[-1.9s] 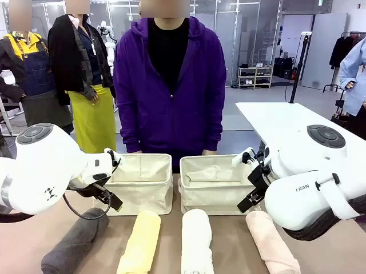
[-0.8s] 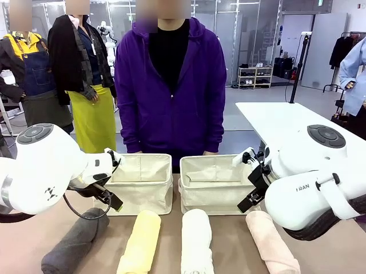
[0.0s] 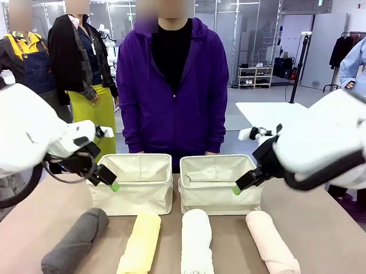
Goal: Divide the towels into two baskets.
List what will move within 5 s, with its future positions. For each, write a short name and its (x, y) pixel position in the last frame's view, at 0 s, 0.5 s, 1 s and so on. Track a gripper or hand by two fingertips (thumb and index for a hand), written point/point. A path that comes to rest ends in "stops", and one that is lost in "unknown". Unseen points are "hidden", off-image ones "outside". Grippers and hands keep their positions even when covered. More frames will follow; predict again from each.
hand on the left: (144, 163)/(140, 171) (145, 163)/(141, 170) (145, 163)/(141, 170) (145, 163)/(141, 170) (145, 163)/(141, 171) (147, 164)/(143, 171) (155, 162)/(151, 169) (152, 157)/(148, 165) (161, 159)/(157, 167) (152, 158)/(148, 165) (146, 157)/(142, 164)
hand on the right: (205, 163)/(209, 171) (206, 163)/(210, 171) (206, 163)/(210, 171) (206, 163)/(210, 171) (206, 163)/(210, 170) (214, 141)/(216, 145) (218, 141)/(222, 151) (219, 143)/(224, 155) (219, 142)/(224, 154) (219, 143)/(225, 155) (216, 142)/(223, 155)
robot's left gripper: (117, 188)/(100, 182) (79, 166)/(72, 173) (10, 162)/(13, 176) outside outside stops
robot's right gripper: (255, 184)/(236, 192) (289, 174)/(279, 163) (357, 171)/(358, 151) outside outside outside outside outside outside outside outside

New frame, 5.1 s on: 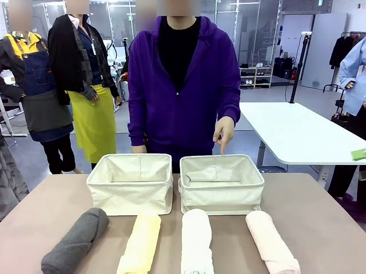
rolled pink towel: (272, 244) (272, 244) (272, 244) (272, 244) (270, 245) (270, 246) (271, 245) (271, 245) (270, 220) (257, 176) (226, 162)
robot's right gripper: (357, 176)/(349, 157) (314, 194)/(292, 189) (295, 209)/(270, 208) (284, 223)/(258, 226) (281, 238)/(257, 242) (270, 246)/(258, 248) (270, 245)/(259, 246) (270, 245)/(259, 246) (279, 222)/(271, 228) (259, 176)/(257, 185) (222, 162)/(222, 170)

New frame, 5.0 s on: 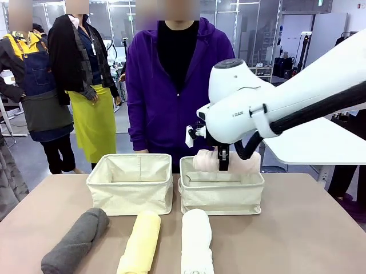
rolled pink towel: (226, 162) (223, 163) (218, 168) (217, 171) (216, 183) stops
hand on the left: (149, 162)/(145, 169) (148, 162)/(144, 169) (148, 162)/(144, 170) (146, 162)/(142, 170) (144, 161)/(140, 168) (143, 162)/(139, 169) (140, 162)/(136, 169) (137, 162)/(133, 169) (138, 162)/(134, 169) (140, 162)/(136, 169) (142, 162)/(138, 169)
hand on the right: (214, 147)/(222, 160) (214, 147)/(222, 160) (214, 147)/(221, 160) (211, 152)/(217, 163) (204, 160)/(208, 168) (200, 160)/(204, 168) (198, 161)/(202, 168) (197, 161)/(201, 169) (198, 162)/(202, 170) (199, 162)/(203, 170) (202, 162)/(206, 169)
robot's right gripper: (222, 162)/(222, 170) (219, 163)/(219, 170) (213, 168)/(215, 174) (211, 166)/(215, 179) (212, 164)/(216, 178) (212, 164)/(216, 178) (212, 164)/(216, 178) (212, 164)/(216, 178) (222, 161)/(225, 177) (277, 169)/(280, 179) (336, 206)/(349, 207)

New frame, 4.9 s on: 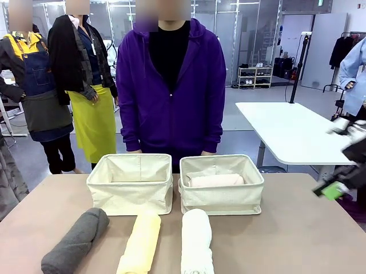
hand on the left: (142, 162)/(138, 169) (144, 162)/(140, 169) (145, 162)/(141, 169) (148, 161)/(144, 168) (151, 159)/(147, 167) (153, 158)/(149, 166) (145, 157)/(141, 165) (138, 157)/(134, 164) (140, 158)/(136, 166) (142, 159)/(138, 166) (144, 159)/(140, 166)
hand on the right: (201, 162)/(205, 170) (203, 162)/(207, 169) (204, 162)/(208, 169) (207, 157)/(212, 166) (211, 151)/(217, 162) (215, 146)/(222, 159) (215, 144)/(222, 158) (212, 144)/(220, 158) stops
robot's right gripper: (321, 197)/(332, 199) outside outside outside outside outside (338, 214)/(340, 204) (254, 200)/(238, 188) (217, 237)/(192, 232) (218, 246)/(190, 247) (211, 240)/(183, 242)

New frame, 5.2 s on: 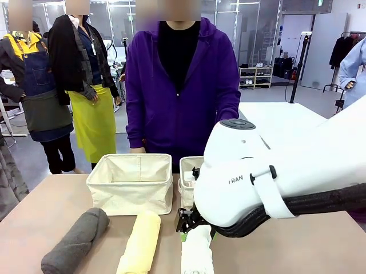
rolled white towel: (197, 244) (197, 244) (195, 245) (193, 246) (194, 245) (202, 234) (214, 216) (226, 198) (228, 164) (221, 159) (221, 167)
robot's right gripper: (211, 241)/(183, 242) (211, 244)/(183, 244) (211, 250)/(183, 249) (202, 253)/(183, 255) (198, 252)/(185, 254) (206, 241)/(194, 246) (227, 215)/(219, 223) (229, 209)/(223, 217) (231, 161)/(230, 170) (224, 157)/(225, 165) (223, 165)/(225, 173)

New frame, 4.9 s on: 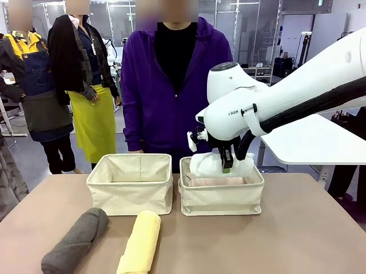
rolled white towel: (222, 165) (220, 174) (218, 187) stops
hand on the left: (143, 162)/(139, 169) (142, 162)/(138, 169) (143, 162)/(139, 169) (141, 161)/(137, 168) (140, 162)/(136, 169) (139, 162)/(135, 169) (139, 162)/(135, 169) (140, 162)/(136, 169) (140, 162)/(136, 169) (143, 161)/(139, 168) (148, 155)/(143, 163)
hand on the right: (209, 146)/(217, 160) (207, 154)/(213, 164) (205, 159)/(209, 167) (203, 160)/(207, 168) (201, 161)/(205, 168) (201, 161)/(205, 168) (201, 161)/(205, 169) (201, 162)/(205, 169) (202, 162)/(206, 169) (204, 162)/(208, 170) (208, 163)/(212, 170)
robot's right gripper: (224, 164)/(226, 171) (221, 169)/(224, 181) (222, 165)/(225, 182) (222, 165)/(225, 182) (222, 165)/(225, 182) (221, 164)/(225, 181) (231, 149)/(231, 166) (280, 179)/(278, 187) (355, 208)/(364, 200) outside outside

